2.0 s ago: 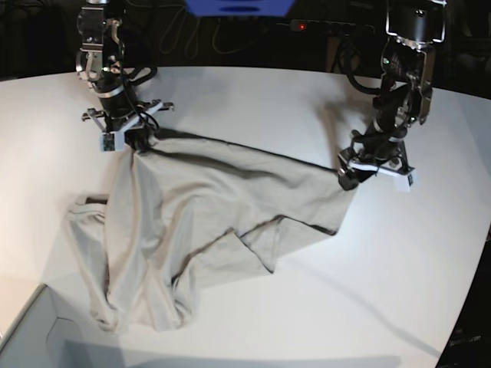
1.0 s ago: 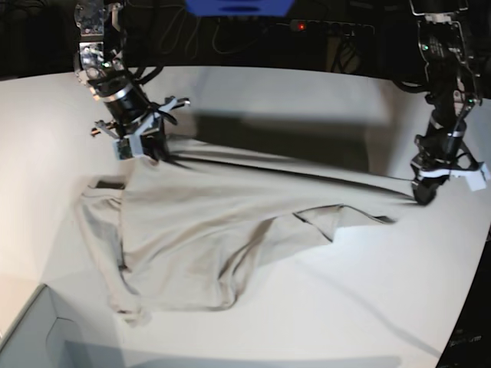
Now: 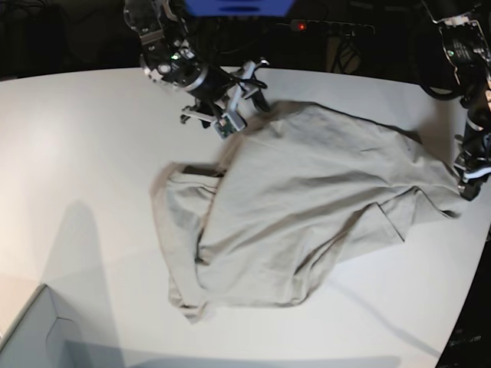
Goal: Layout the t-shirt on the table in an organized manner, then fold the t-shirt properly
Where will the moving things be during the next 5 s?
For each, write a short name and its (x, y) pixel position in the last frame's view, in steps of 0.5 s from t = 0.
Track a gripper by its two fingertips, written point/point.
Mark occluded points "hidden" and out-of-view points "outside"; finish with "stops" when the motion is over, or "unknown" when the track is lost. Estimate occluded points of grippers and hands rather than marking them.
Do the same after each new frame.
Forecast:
light grey t-shirt: (289, 201) (290, 205) (302, 215) (311, 218) (319, 212) (320, 211) (320, 212) (318, 211) (305, 201) (290, 190) (281, 183)
robot's left gripper: (471, 203)/(471, 204) (469, 192)/(469, 193) outside outside outside outside outside outside outside outside (482, 192)/(481, 193)
robot's right gripper: (265, 118)/(245, 131) (268, 155)/(249, 166) (242, 215)/(241, 216) (241, 233)/(240, 234) (231, 247)/(209, 259) (288, 171)/(268, 186) (282, 174)/(264, 187) (258, 187)/(258, 187) (224, 167)/(223, 167) (164, 170)/(163, 170) (144, 160)/(139, 161)

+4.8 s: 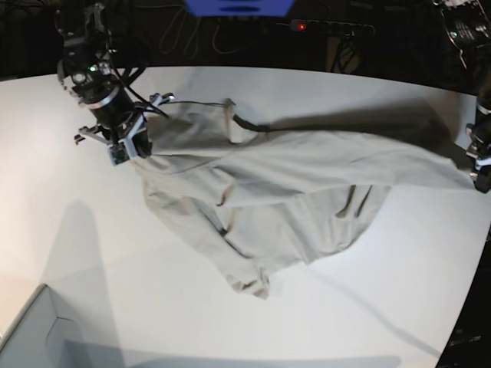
light grey t-shirt: (281, 184) (280, 183) (280, 182) (280, 182) (281, 183) (285, 186) (280, 243) (227, 315) (217, 344) (242, 281) (256, 226)
robot's left gripper: (487, 195)/(486, 195) (474, 193)/(474, 194) (474, 195)/(474, 195) (474, 193)/(473, 194) (474, 193)/(474, 193) (468, 220)/(468, 221) (441, 346)/(440, 346) outside outside (452, 267)/(451, 267) (461, 186)/(460, 187)
robot's right gripper: (148, 162)/(147, 163) (153, 154)/(128, 162) (178, 121)/(155, 131) (168, 139)/(144, 146) (168, 128)/(157, 132) (139, 184)/(137, 184) (95, 332)/(93, 332) outside outside (80, 246)/(78, 247) (102, 149)/(100, 149)

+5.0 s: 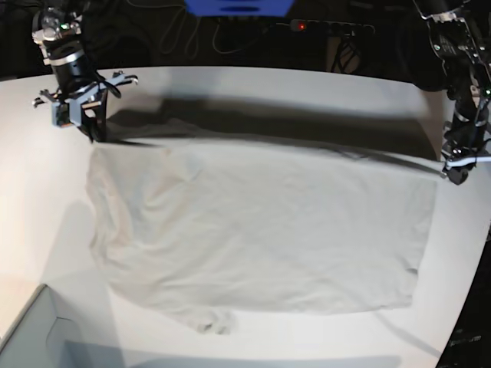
light grey t-shirt: (256, 226) (262, 211) (262, 202) (259, 217) (258, 230) (257, 229) (257, 228) (256, 228) (256, 228) (256, 228) (261, 224)
robot's left gripper: (461, 186)/(460, 187) (471, 149)/(471, 149) (466, 129)/(466, 130) (472, 166)/(472, 167) (467, 203)/(466, 203) (463, 213)/(462, 214) (456, 221)/(456, 222) (466, 212)/(452, 230) (456, 173)/(443, 192) (444, 179)/(437, 192) (445, 181)/(444, 182)
robot's right gripper: (102, 149)/(100, 149) (104, 120)/(102, 120) (104, 100)/(102, 101) (106, 143)/(104, 143) (105, 205)/(103, 205) (117, 219)/(115, 219) (118, 218)/(116, 218) (123, 209)/(101, 212) (114, 183)/(91, 185) (119, 150)/(96, 153) (115, 152)/(94, 153)

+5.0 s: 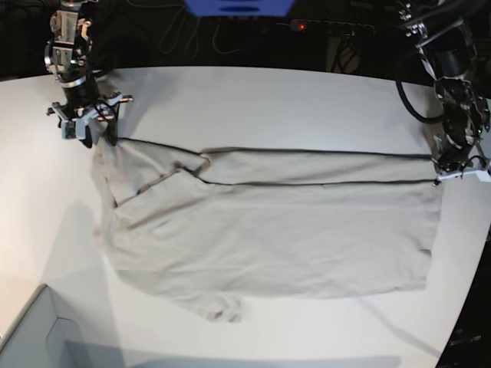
light grey t-shirt: (261, 224) (262, 221) (272, 229) (275, 195) (274, 170) (272, 161) stops
robot's left gripper: (445, 181)/(444, 182) (453, 185)/(452, 186) (478, 211)/(477, 212) (473, 170)/(472, 171) (469, 124)/(468, 125) (463, 120)/(462, 121) (470, 134)/(459, 147) (489, 193)/(479, 208) (456, 248)/(441, 261) (456, 212)/(441, 224) (446, 218)/(430, 230)
robot's right gripper: (115, 152)/(94, 153) (97, 167)/(95, 168) (84, 203)/(82, 203) (97, 144)/(95, 144) (99, 101)/(97, 101) (108, 80)/(105, 80) (101, 89)/(79, 92) (94, 142)/(71, 143) (122, 181)/(98, 185) (118, 187)/(94, 190) (117, 200)/(95, 202)

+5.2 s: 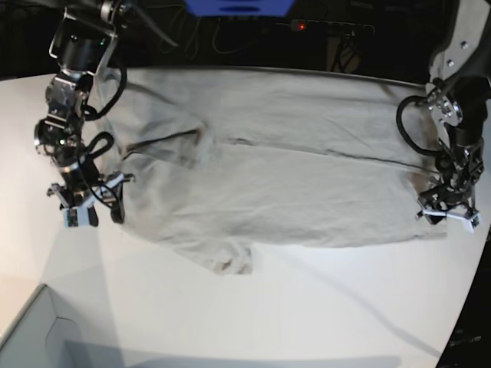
light grey t-shirt: (272, 160) (272, 160) (272, 160) (272, 160) (271, 159) (269, 151) (265, 140) stops
robot's left gripper: (448, 217)/(432, 228) (448, 216)/(433, 228) (454, 212)/(438, 224) (445, 217)/(444, 218) (448, 228)/(447, 228) (459, 233)/(458, 233) (454, 198)/(454, 199) (457, 175)/(445, 186) (482, 204)/(468, 219) (456, 198)/(442, 211) (462, 199)/(447, 213)
robot's right gripper: (121, 226)/(99, 229) (132, 238)/(111, 241) (136, 235)/(116, 238) (130, 230)/(129, 230) (117, 230)/(116, 230) (109, 217)/(108, 218) (112, 160)/(110, 161) (123, 144)/(110, 148) (118, 169)/(98, 175) (117, 180)/(97, 186) (113, 211)/(92, 218)

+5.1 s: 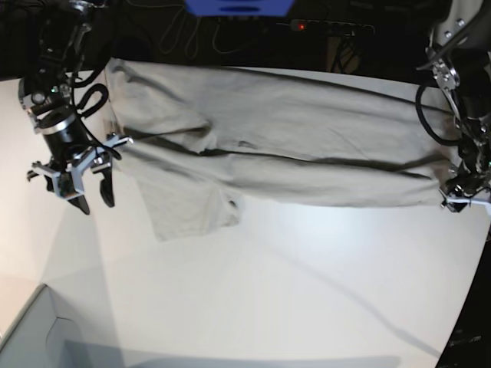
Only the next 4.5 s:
light grey t-shirt: (267, 140) (267, 140) (267, 140) (267, 140) (267, 140) (267, 142) (270, 153) (272, 165) (274, 161) (276, 157)
robot's left gripper: (467, 202)/(452, 216) (465, 215)/(450, 229) (449, 207)/(439, 215) (445, 210)/(444, 210) (445, 208)/(444, 208) (445, 208)/(444, 208) (445, 208)/(444, 209) (453, 245)/(452, 245) (454, 249)/(453, 249) (459, 261)/(458, 262)
robot's right gripper: (113, 211)/(91, 217) (112, 217)/(90, 224) (111, 216)/(90, 223) (137, 232)/(114, 239) (170, 236)/(147, 243) (173, 234)/(153, 238) (163, 237)/(162, 237) (157, 289)/(156, 289) (151, 267)/(150, 267) (142, 237)/(141, 238)

